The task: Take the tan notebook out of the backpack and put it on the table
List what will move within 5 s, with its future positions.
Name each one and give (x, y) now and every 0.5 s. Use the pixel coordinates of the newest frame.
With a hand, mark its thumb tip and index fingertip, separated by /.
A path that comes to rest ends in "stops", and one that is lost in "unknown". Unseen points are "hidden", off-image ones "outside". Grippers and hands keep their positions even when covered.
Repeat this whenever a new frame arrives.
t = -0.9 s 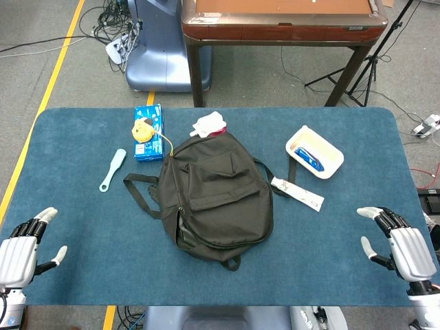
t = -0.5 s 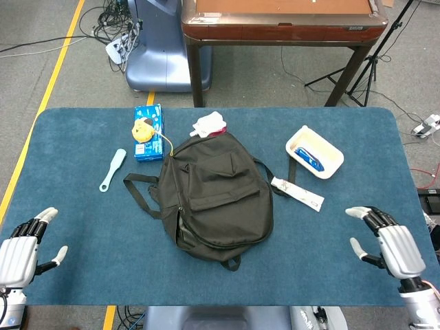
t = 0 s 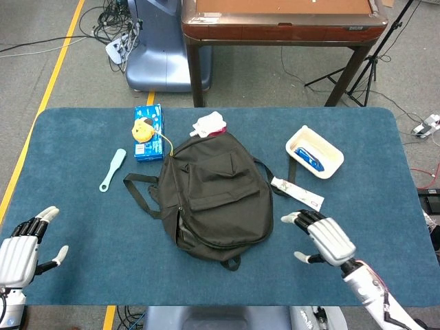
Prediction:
left robot hand: (67, 247)/(58, 210) (65, 250)/(56, 212) (63, 251)/(54, 214) (65, 249)/(57, 211) (87, 236)/(87, 208) (141, 245)/(146, 229) (182, 247)/(190, 234) (194, 235)/(202, 215) (189, 226)/(199, 207) (195, 231)/(212, 213) (201, 230)/(216, 215)
right robot hand: (296, 254)/(282, 219) (245, 252)/(229, 221) (226, 250)/(210, 221) (222, 230)/(213, 212) (217, 212)/(212, 199) (205, 191)/(203, 179) (191, 178)/(190, 166) (188, 177)/(186, 166) (190, 179)/(189, 168) (193, 179)/(192, 168) (196, 179)/(195, 168)

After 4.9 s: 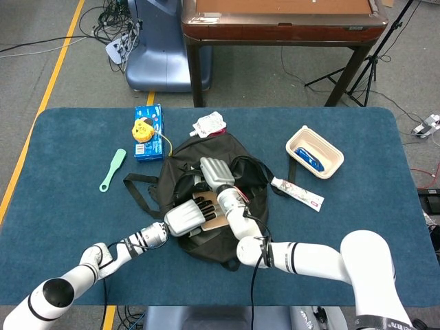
tan spiral notebook: (221, 205) (223, 205) (223, 204) (224, 205) (222, 210) (206, 214) (161, 203) (125, 184) (135, 172) (159, 178) (164, 217)
left robot hand: (200, 230)/(215, 216) (205, 228)/(219, 212) (209, 224)/(221, 210) (214, 221)/(223, 209) (214, 222)/(219, 211) (193, 219)/(197, 208) (146, 202)/(151, 193) (114, 182)/(119, 173) (127, 168)/(130, 158) (157, 186)/(162, 157) (129, 206)/(126, 173)
right robot hand: (196, 179)/(195, 168) (199, 178)/(197, 168) (200, 178)/(198, 168) (202, 175)/(201, 166) (207, 174)/(206, 165) (211, 181)/(209, 172) (215, 215)/(205, 190) (235, 232)/(219, 192) (260, 225)/(249, 180) (283, 217)/(278, 169) (311, 214)/(313, 167)

